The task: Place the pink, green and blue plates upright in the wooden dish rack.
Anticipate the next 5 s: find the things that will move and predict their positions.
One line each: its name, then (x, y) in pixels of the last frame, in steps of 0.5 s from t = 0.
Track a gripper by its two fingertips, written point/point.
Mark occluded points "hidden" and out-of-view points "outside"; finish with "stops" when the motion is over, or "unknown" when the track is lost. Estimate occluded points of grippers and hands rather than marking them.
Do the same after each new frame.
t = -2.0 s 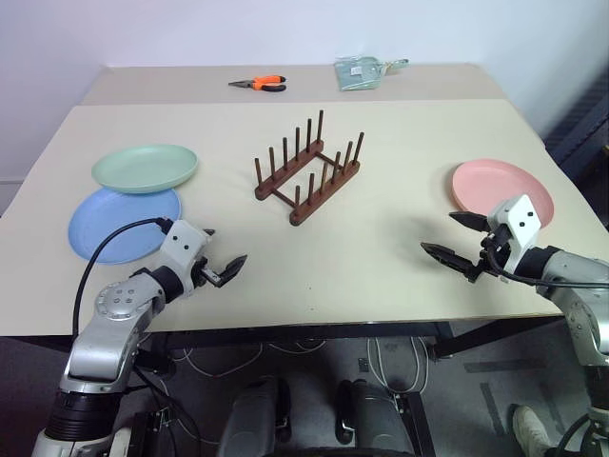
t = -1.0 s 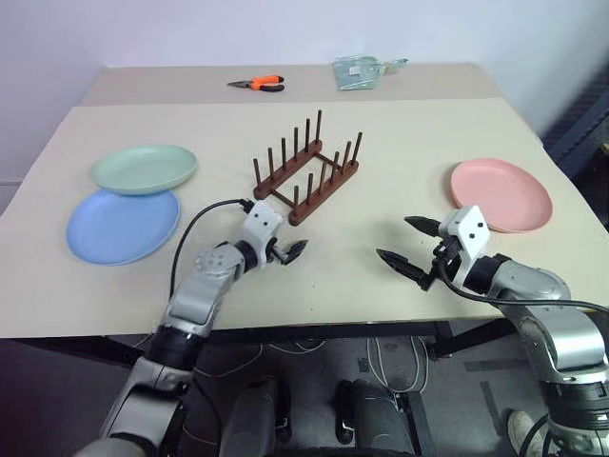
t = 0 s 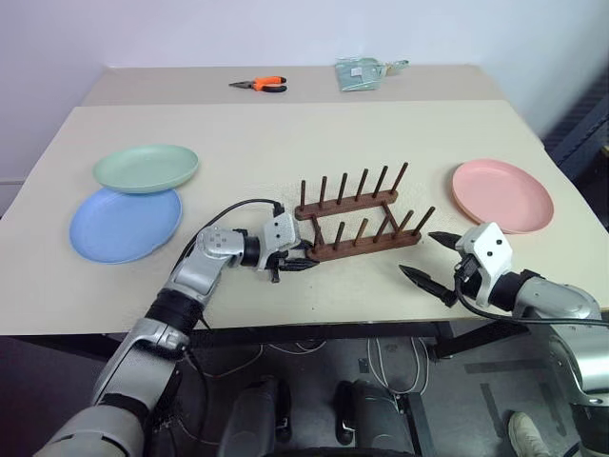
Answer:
wooden dish rack: (359, 219) (353, 214) (361, 203) (355, 188) (353, 188) (355, 188) (359, 188) stops
pink plate: (502, 195) (492, 192) (499, 196) (496, 194) (499, 190) (489, 174) (450, 143) (424, 133) (423, 152) (426, 153) (422, 152)
green plate: (145, 169) (137, 173) (146, 171) (142, 172) (139, 172) (141, 171) (146, 169) (149, 168) (151, 167) (158, 163) (186, 150)
left gripper: (313, 245)/(320, 262) (294, 245)/(304, 266) (313, 236)/(323, 249) (314, 228)/(322, 240) (321, 243)/(328, 255) (319, 247)/(326, 259) (314, 245)/(320, 257) (299, 230)/(312, 243) (227, 167)/(259, 180) (113, 165)/(128, 157) (140, 153)/(147, 157)
right gripper: (427, 233)/(399, 265) (424, 250)/(409, 267) (397, 233)/(391, 240) (428, 218)/(418, 229) (477, 208)/(466, 223) (473, 183)/(466, 191) (450, 138)/(446, 141) (452, 98)/(442, 100) (492, 64)/(459, 80) (353, 159)/(333, 213) (339, 178)/(319, 226)

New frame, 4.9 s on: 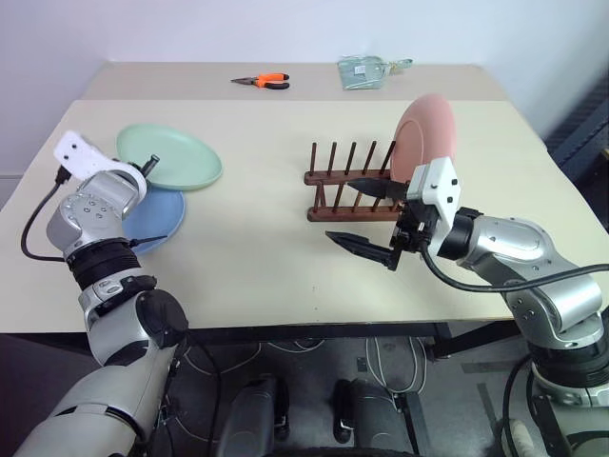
pink plate: (422, 152) (418, 151) (414, 150) (416, 150) (411, 149) (410, 149) (410, 149) (418, 151) (414, 150) stops
green plate: (169, 157) (252, 121) (304, 100) (375, 60) (377, 97) (369, 141) (367, 149) (374, 152) (371, 152) stops
blue plate: (129, 218) (123, 221) (118, 221) (121, 219) (114, 221) (113, 222) (113, 223) (129, 205) (187, 158) (247, 124) (285, 65)
left gripper: (124, 161)/(131, 165) (206, 121)/(212, 127) (150, 65)/(180, 50) (113, 118)/(146, 105) (204, 186)/(231, 190) (224, 201)/(258, 212) (64, 212)/(110, 188) (60, 209)/(86, 195) (132, 163)/(140, 167) (189, 120)/(196, 126) (117, 132)/(137, 123)
right gripper: (346, 183)/(324, 232) (310, 157)/(297, 200) (314, 140)/(307, 162) (374, 90)/(365, 93) (376, 110)/(369, 112) (387, 121)/(360, 134) (372, 72)/(333, 133) (333, 114)/(307, 178) (293, 159)/(282, 215) (266, 171)/(265, 196) (283, 111)/(277, 119)

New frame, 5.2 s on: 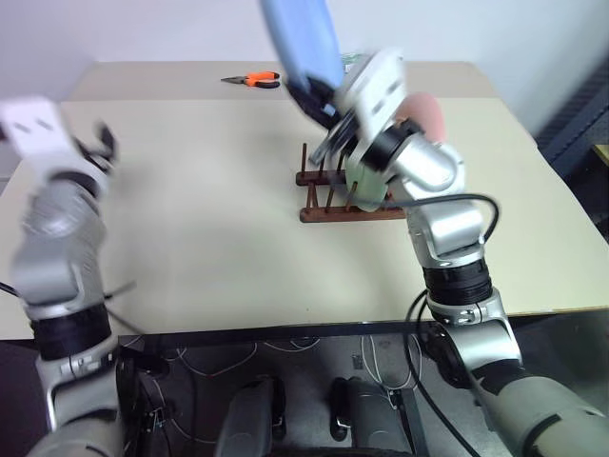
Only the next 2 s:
blue plate: (303, 33) (324, 96) (327, 118) (326, 133) (324, 148)
left gripper: (74, 139)/(103, 122) (197, 196)/(227, 208) (223, 212)/(254, 230) (225, 214)/(258, 233) (226, 215)/(262, 236)
right gripper: (295, 76)/(285, 82) (322, 98)/(316, 101) (334, 100)/(322, 109) (344, 95)/(323, 117) (355, 90)/(324, 124)

